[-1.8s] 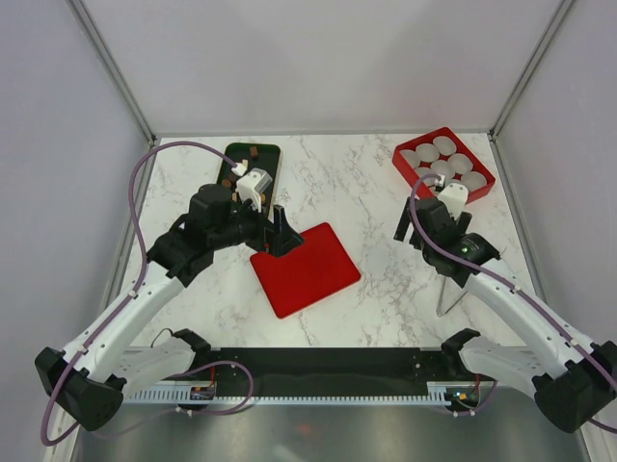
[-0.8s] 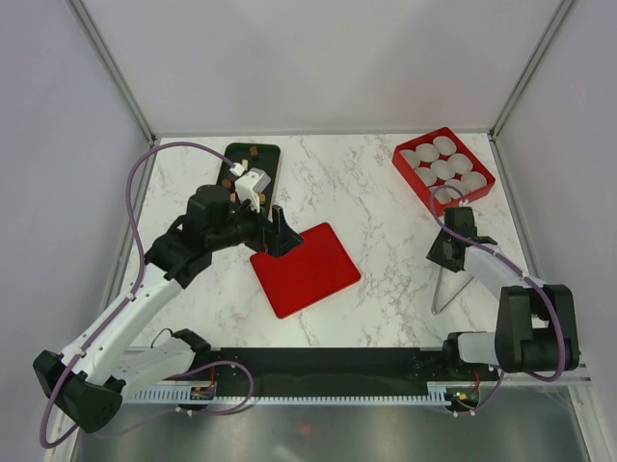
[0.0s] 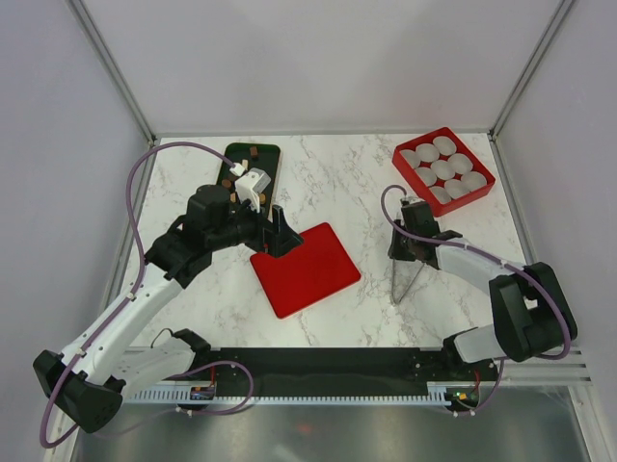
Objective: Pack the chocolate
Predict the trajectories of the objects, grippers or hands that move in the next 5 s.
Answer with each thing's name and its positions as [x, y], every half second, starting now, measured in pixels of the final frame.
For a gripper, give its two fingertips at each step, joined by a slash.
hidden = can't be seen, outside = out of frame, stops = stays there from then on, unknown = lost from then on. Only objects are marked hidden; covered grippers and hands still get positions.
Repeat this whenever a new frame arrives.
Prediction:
metal tongs: [410, 258] [409, 258] [409, 258] [409, 258] [409, 258] [408, 258] [404, 247] [365, 218] [321, 188] [289, 192] [282, 193]
robot's left gripper: [277, 227]/[302, 239] [277, 227]/[302, 239] [277, 227]/[302, 239] [277, 227]/[302, 239] [277, 227]/[302, 239] [277, 227]/[302, 239] [273, 225]/[300, 236] [261, 219]/[290, 227] [235, 210]/[268, 214] stops
robot's right gripper: [389, 253]/[394, 253] [391, 242]/[422, 252] [396, 254]/[426, 268] [392, 260]/[422, 271] [389, 265]/[418, 273] [390, 264]/[417, 271] [391, 254]/[413, 257] [389, 248]/[407, 248] [317, 193]/[332, 190] [277, 199]/[290, 193] [272, 205]/[283, 199]

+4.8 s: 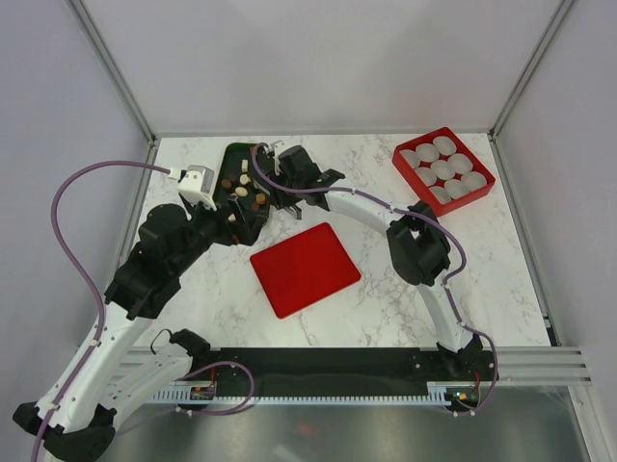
metal tongs: [277, 195] [297, 186] [323, 173] [359, 161] [433, 154] [450, 157] [448, 159] [447, 159] [438, 155] [374, 144] [297, 160]
dark square chocolate: [255, 183] [277, 169] [304, 152] [326, 139] hidden hidden hidden hidden hidden hidden [443, 150]
robot's right gripper: [273, 202]/[284, 196] [274, 205]/[282, 201] [281, 199]/[288, 196] [362, 159]/[369, 159] [432, 153]/[440, 155] [446, 161]/[454, 164] [445, 156]/[452, 159] [443, 158]/[453, 163] [440, 155]/[451, 160] [359, 149]/[371, 150] [291, 167]/[302, 165]

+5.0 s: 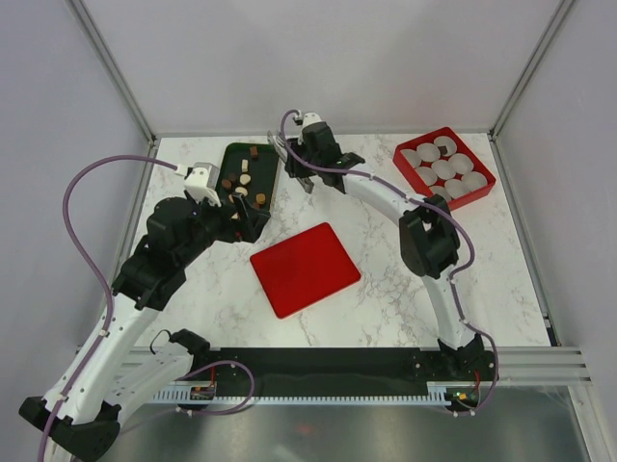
metal tongs: [291, 162] [276, 172] [269, 176] [268, 175] [269, 176] [269, 176] [275, 179] [296, 173] [395, 158] [423, 164] [451, 170]
brown rectangular chocolate: [254, 152] [254, 152] [255, 152] [255, 152] [256, 152] [257, 152] [260, 155] [278, 146] [389, 129] hidden hidden
robot's right gripper: [287, 168]/[298, 165] [271, 175]/[282, 172] [263, 180]/[275, 177] [263, 178]/[276, 175] [264, 180]/[276, 177] [265, 181]/[274, 178] [271, 186]/[279, 184] [286, 181]/[294, 179] [389, 162]/[398, 163] [457, 171]/[466, 175] [455, 172]/[463, 175]

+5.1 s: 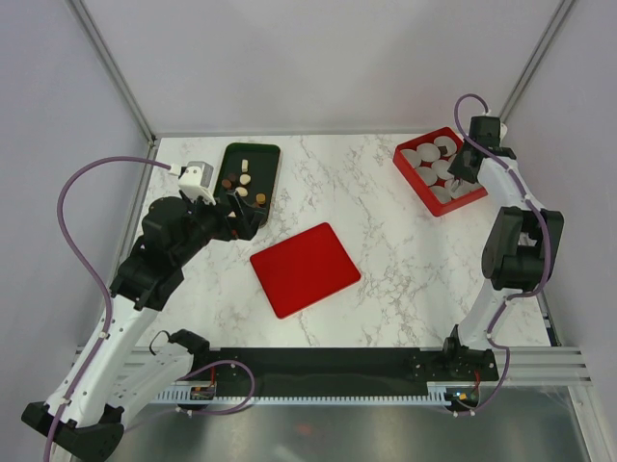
metal tongs: [459, 171] [458, 172] [455, 168] [369, 165] [318, 183] [284, 203] [284, 213] [284, 213] [285, 210] [287, 206] [286, 201]
robot's right gripper: [455, 173]/[463, 177] [453, 174]/[464, 179] [450, 171]/[461, 177] [361, 168]/[372, 168] [291, 203]/[302, 198] [279, 209]/[290, 203] [280, 217]/[292, 211] [283, 219]/[293, 213] [282, 215]/[290, 211] [285, 210]/[294, 207] [287, 200]/[296, 198]

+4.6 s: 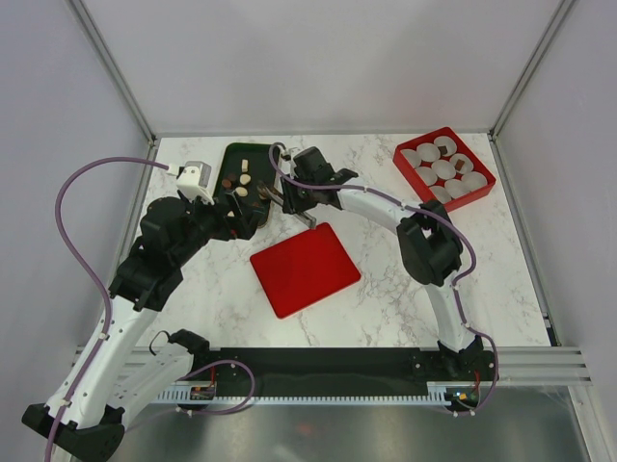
metal tongs: [287, 205] [286, 199] [285, 195] [288, 202] [288, 209] [288, 210] [292, 206] [320, 191] [410, 188] [476, 186] [476, 188]
round caramel chocolate: [262, 197] [262, 197] [263, 198] [264, 198] [265, 199] [265, 199] [269, 196] [295, 178] hidden hidden hidden
robot's right gripper: [286, 210]/[294, 207] [287, 199]/[296, 196] [283, 202]/[295, 198] [285, 209]/[298, 204] [284, 214]/[296, 209] [285, 217]/[296, 212] [284, 212]/[291, 208] [318, 197]/[326, 195] [442, 169]/[450, 172] [471, 186]/[479, 190] [469, 191]/[480, 196]

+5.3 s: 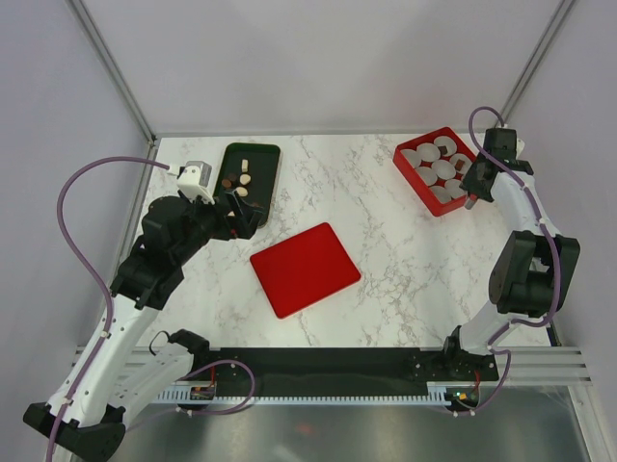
metal tongs: [475, 189] [406, 173] [323, 186] [274, 213] [276, 219] [276, 225] [276, 225] [284, 215] [344, 176] [397, 161] [429, 163]
dark brown chocolate: [255, 206] [255, 206] [255, 206] [255, 206] [255, 206] [255, 206] [254, 205] [262, 194] [330, 152] hidden hidden
robot's right gripper: [468, 190]/[481, 196] [396, 175]/[409, 177] [308, 194]/[320, 191] [269, 220]/[282, 214] [269, 223]/[282, 216] [271, 230]/[283, 224] [273, 230]/[282, 225] [274, 224]/[281, 220] [320, 183]/[328, 181] [407, 154]/[416, 156] [425, 160]/[434, 163]

